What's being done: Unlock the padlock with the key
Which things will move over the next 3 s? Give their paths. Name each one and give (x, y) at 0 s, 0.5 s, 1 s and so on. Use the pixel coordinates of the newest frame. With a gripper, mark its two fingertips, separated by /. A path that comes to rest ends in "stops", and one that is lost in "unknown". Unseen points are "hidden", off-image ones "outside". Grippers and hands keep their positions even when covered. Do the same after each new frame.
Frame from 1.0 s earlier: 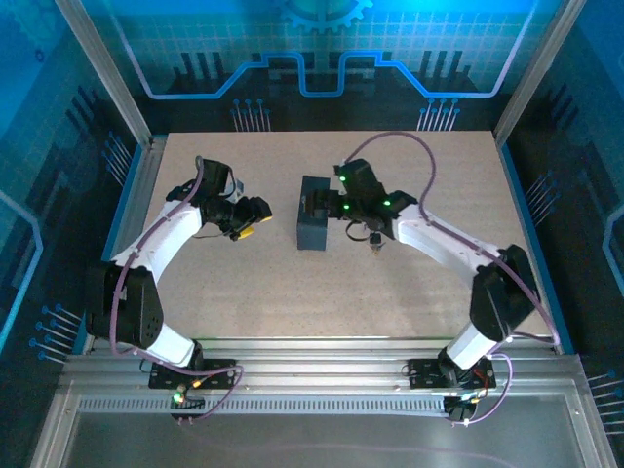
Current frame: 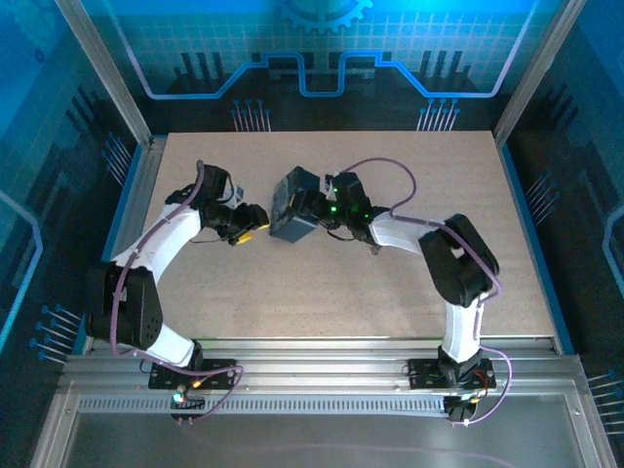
dark blue patterned tin box: (295, 205) (290, 208) (284, 211) (279, 214) stops
robot's left gripper: (252, 235)/(267, 225) (250, 228)/(266, 218) (246, 228)/(262, 218) (230, 227)/(257, 208) (185, 232)/(218, 222) (197, 222)/(229, 218) (203, 216)/(235, 216)
robot's right gripper: (293, 204)/(309, 213) (287, 220)/(308, 230) (279, 219)/(305, 227) (290, 229)/(317, 234) (387, 205)/(420, 203) (406, 224)/(439, 222) (402, 220)/(434, 216)

